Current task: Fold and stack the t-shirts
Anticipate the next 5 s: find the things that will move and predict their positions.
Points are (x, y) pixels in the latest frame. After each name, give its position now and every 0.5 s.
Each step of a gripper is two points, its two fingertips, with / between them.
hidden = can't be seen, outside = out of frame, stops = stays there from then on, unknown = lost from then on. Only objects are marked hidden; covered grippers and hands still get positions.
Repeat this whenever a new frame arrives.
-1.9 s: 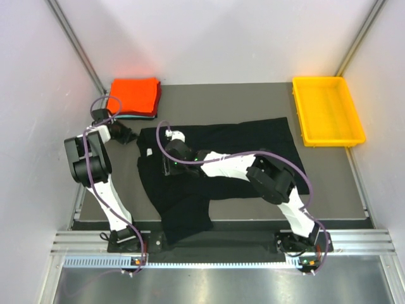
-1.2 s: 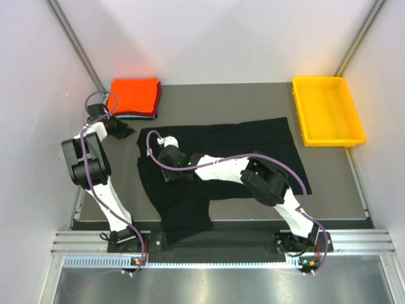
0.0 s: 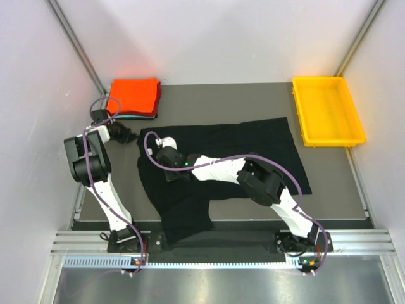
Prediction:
robot's left gripper: (138, 136)/(138, 136) (138, 136)/(138, 136) (135, 138)/(135, 138) (135, 135)/(136, 133) (140, 130)/(141, 128) (148, 132)/(149, 130) (146, 135)/(148, 134) (145, 125)/(146, 123) (140, 129)/(144, 124) (143, 141)/(147, 138) (144, 133)/(144, 133)
robot's right gripper: (167, 174)/(167, 174) (167, 173)/(167, 173) (171, 175)/(171, 175) (172, 177)/(172, 177) (173, 178)/(173, 178) (175, 180)/(175, 180) (175, 180)/(179, 178) (216, 141)/(219, 141) (256, 131)/(258, 131) (269, 133)/(273, 133) (280, 137)/(282, 138)

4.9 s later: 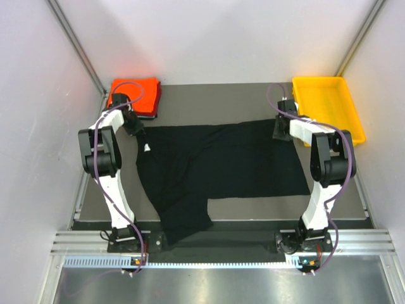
robot's left gripper: (144, 134)/(144, 134) (144, 131)/(144, 131) (140, 131)/(144, 129) (152, 149)/(157, 146) (165, 178)/(170, 175) (164, 181)/(169, 177) (168, 176)/(170, 174) (172, 160)/(172, 160) (174, 140)/(174, 140) (174, 134)/(174, 134) (174, 130)/(174, 130)
robot's right gripper: (278, 138)/(281, 138) (287, 138)/(289, 138) (286, 136)/(290, 137) (231, 143)/(239, 144) (214, 150)/(221, 151) (214, 151)/(221, 151) (211, 150)/(218, 150) (203, 152)/(211, 151) (193, 159)/(199, 157) (181, 157)/(188, 152) (178, 149)/(184, 145)

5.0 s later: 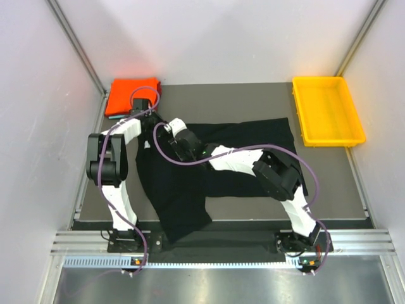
robot's left gripper: (174, 129)/(174, 129) (175, 125)/(175, 125) (175, 126)/(175, 126) (175, 127)/(175, 127) (175, 128)/(175, 128) (171, 132)/(171, 132) (167, 138)/(167, 138) (169, 131)/(169, 131) stops
robot's right gripper: (179, 150)/(184, 145) (174, 154)/(179, 150) (179, 153)/(184, 150) (179, 151)/(184, 148) (181, 147)/(181, 147) (184, 149)/(184, 149) (183, 153)/(183, 153) (175, 153)/(179, 151) (177, 147)/(181, 145) stops

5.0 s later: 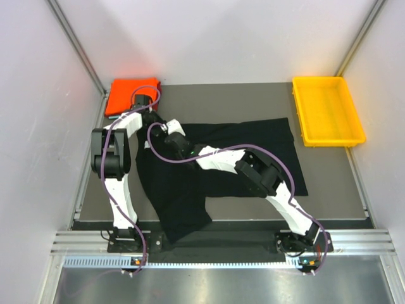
robot's left gripper: (171, 131)/(171, 131) (169, 134)/(169, 134) (166, 141)/(166, 141) (164, 155)/(164, 155) (163, 161)/(163, 161) (163, 170)/(163, 170) (155, 174)/(159, 172) (162, 159)/(166, 156) (152, 165)/(157, 162) (151, 191)/(158, 186) (156, 214)/(162, 210)
robot's right gripper: (181, 146)/(181, 146) (184, 149)/(184, 149) (189, 155)/(189, 155) (193, 159)/(193, 159) (193, 161)/(193, 161) (196, 164)/(196, 164) (197, 167)/(198, 166) (192, 162)/(193, 161) (199, 168)/(201, 167) (222, 156)/(230, 154) (230, 161)/(238, 160)

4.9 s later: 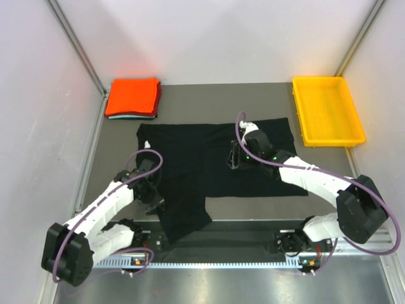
black t-shirt: (212, 167) (212, 167) (213, 166) (213, 164) (213, 163) (213, 163) (213, 162) (213, 159) (214, 153) (214, 150) (214, 148)
robot's left gripper: (156, 213)/(162, 209) (160, 214)/(166, 211) (161, 199)/(161, 199) (162, 185)/(162, 185) (169, 182)/(169, 182) (168, 181)/(168, 181) (167, 180)/(167, 180) (162, 169)/(162, 169) (162, 157)/(162, 157) (159, 151)/(159, 151) (160, 147)/(160, 147)
robot's right gripper: (228, 161)/(237, 160) (233, 158)/(242, 157) (263, 159)/(272, 163) (300, 179)/(306, 188) (303, 192)/(307, 200) (303, 190)/(306, 198) (305, 189)/(305, 189) (301, 182)/(301, 182) (301, 160)/(301, 160) (297, 151)/(297, 151) (297, 146)/(297, 146)

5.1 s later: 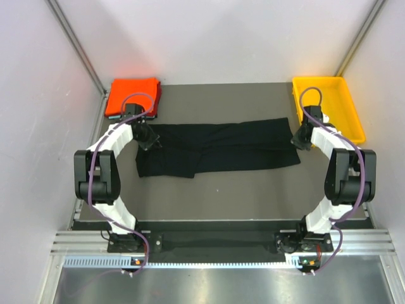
robot's right gripper: (296, 146)/(296, 146) (295, 146)/(296, 147) (293, 140)/(299, 143) (289, 141)/(293, 143) (292, 154)/(295, 156) (292, 150)/(295, 152) (242, 130)/(246, 130) (232, 146)/(235, 144) (231, 149)/(235, 146) (232, 148)/(234, 146) (233, 145)/(233, 145)

